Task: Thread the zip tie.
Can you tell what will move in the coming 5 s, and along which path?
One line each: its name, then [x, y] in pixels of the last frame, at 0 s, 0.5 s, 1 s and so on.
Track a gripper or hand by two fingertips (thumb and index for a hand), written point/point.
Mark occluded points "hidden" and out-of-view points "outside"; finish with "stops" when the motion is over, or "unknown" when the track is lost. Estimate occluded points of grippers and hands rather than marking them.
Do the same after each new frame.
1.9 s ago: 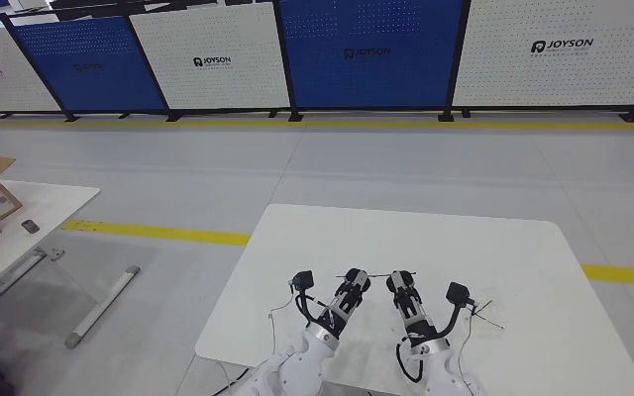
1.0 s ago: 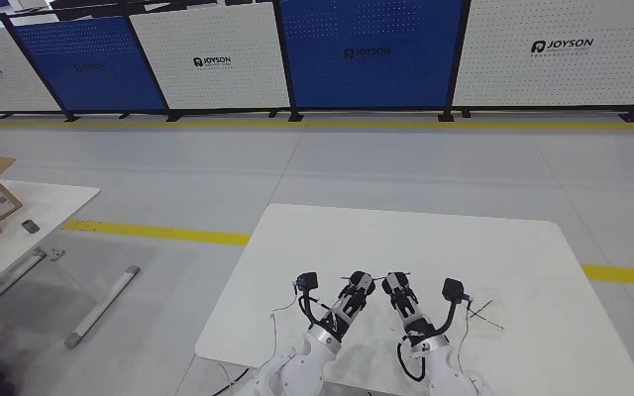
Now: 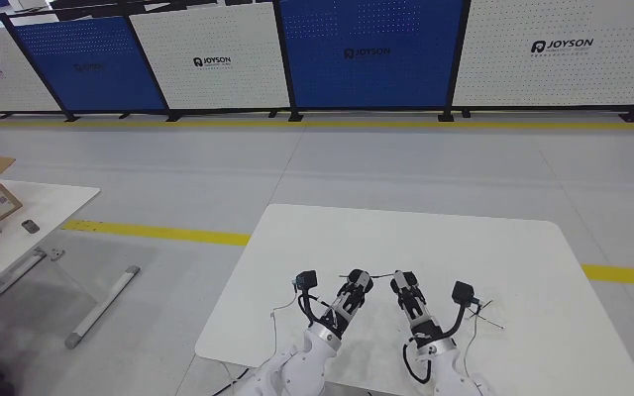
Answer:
black zip tie: [374, 276] [375, 276] [378, 280] [378, 281] [378, 279] [378, 278] [380, 280] [373, 268] [376, 269] [371, 260] [374, 260]
robot's left gripper: [367, 271]/[368, 271] [368, 271]/[368, 271] [370, 273]/[370, 273] [373, 275]/[374, 275] [369, 272]/[371, 272] [366, 270]/[367, 270] [373, 275]/[373, 275] [359, 261]/[359, 261] [361, 261]/[361, 261] [357, 255]/[357, 255] [360, 255]/[360, 255]
robot's right gripper: [395, 270]/[398, 273] [401, 271]/[403, 273] [402, 272]/[402, 272] [398, 273]/[398, 274] [401, 274]/[401, 274] [402, 273]/[402, 273] [400, 272]/[400, 272] [405, 275]/[415, 286] [402, 276]/[426, 285] [388, 283]/[426, 284] [376, 284]/[423, 279]

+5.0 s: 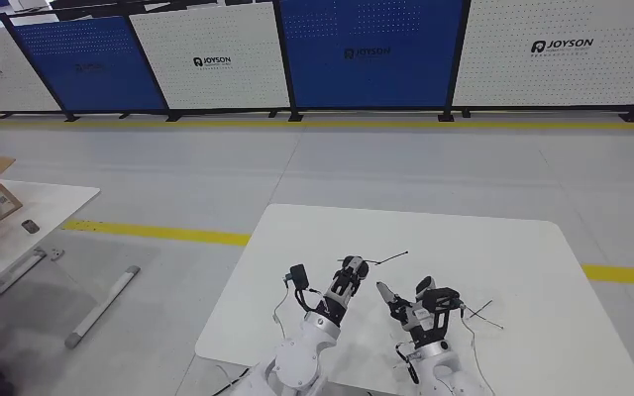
black zip tie: [374, 260] [376, 261] [383, 266] stops
robot's left gripper: [360, 255]/[360, 255] [362, 256]/[362, 256] [370, 261]/[370, 261] [372, 264]/[372, 264] [371, 264]/[371, 264] [370, 263]/[370, 263] [371, 263]/[371, 263] [372, 262]/[372, 262] [372, 264]/[372, 263] stops
robot's right gripper: [376, 284]/[423, 279] [375, 278]/[418, 276] [378, 273]/[400, 270] [380, 271]/[394, 269] [380, 271]/[389, 270] [382, 271]/[385, 271] [384, 271]/[385, 271] [383, 273]/[384, 272] [378, 271]/[391, 269] [382, 270]/[387, 270] [383, 271]/[384, 271]

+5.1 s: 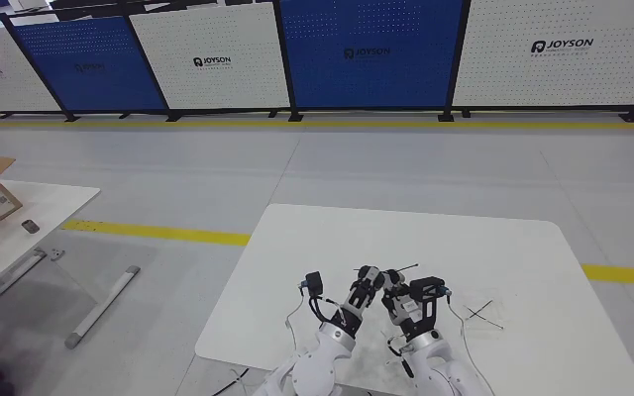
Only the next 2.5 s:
black zip tie: [386, 269] [383, 270] [380, 272] [375, 273] [356, 259] [347, 268]
robot's left gripper: [376, 265]/[376, 265] [379, 267]/[379, 267] [378, 264]/[378, 264] [376, 266]/[376, 265] [355, 252]/[355, 252] [341, 262]/[341, 262]
robot's right gripper: [383, 271]/[383, 271] [383, 272]/[383, 272] [382, 274]/[383, 274] [382, 275]/[382, 275] [390, 274]/[410, 271] [461, 283]/[490, 287]

